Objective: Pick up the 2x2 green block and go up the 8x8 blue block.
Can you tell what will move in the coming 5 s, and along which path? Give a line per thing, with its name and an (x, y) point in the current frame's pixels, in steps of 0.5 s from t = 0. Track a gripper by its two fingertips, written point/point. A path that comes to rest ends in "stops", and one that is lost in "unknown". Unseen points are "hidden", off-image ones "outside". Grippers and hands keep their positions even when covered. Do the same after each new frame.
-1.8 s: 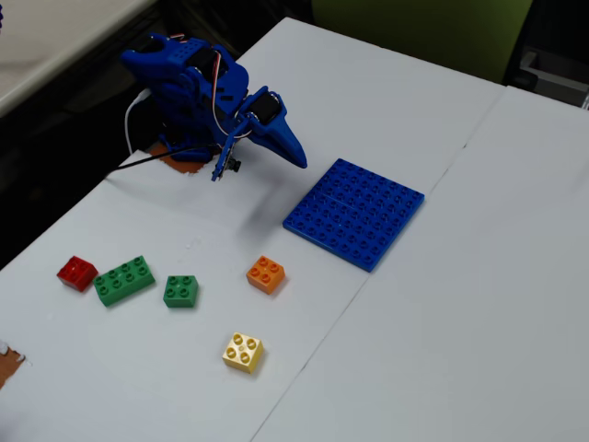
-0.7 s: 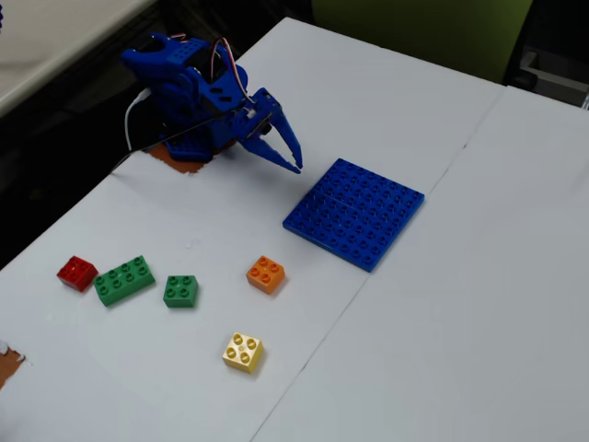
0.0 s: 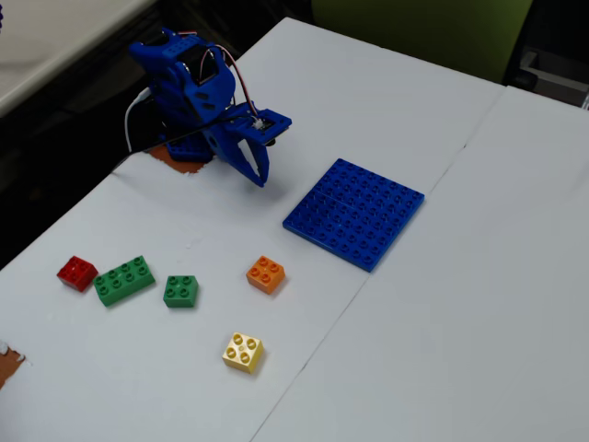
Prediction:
green 2x2 block: (181, 291) (181, 291) (181, 291) (181, 291) (181, 291) (181, 291) (181, 291) (180, 269) (178, 242) (206, 187) (292, 125)
blue robot gripper: (261, 186)/(265, 181) (224, 143)/(228, 139) (178, 187)/(188, 183) (158, 231)/(198, 226) (152, 260)/(201, 253) (149, 284)/(203, 276) (157, 289)/(198, 282) (160, 270)/(195, 262) (161, 246)/(192, 237) (190, 198)/(220, 181) (276, 143)/(301, 116)

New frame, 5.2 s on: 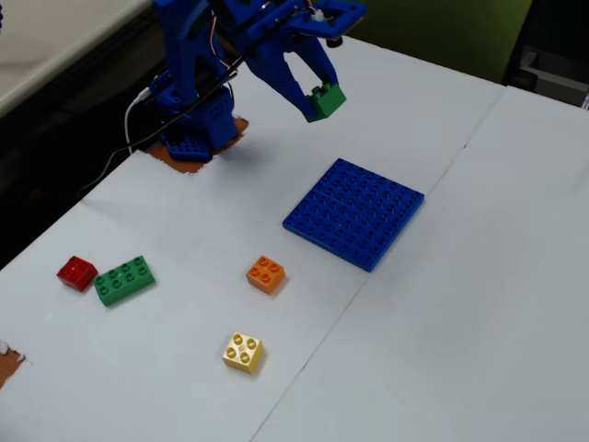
green 2x2 block: (327, 100) (358, 136) (350, 142) (352, 140) (356, 142) stops
blue robot gripper: (311, 121)/(334, 89) (347, 152)/(364, 125) (338, 156)/(356, 131) (339, 155)/(357, 129) (343, 156)/(362, 131) stops

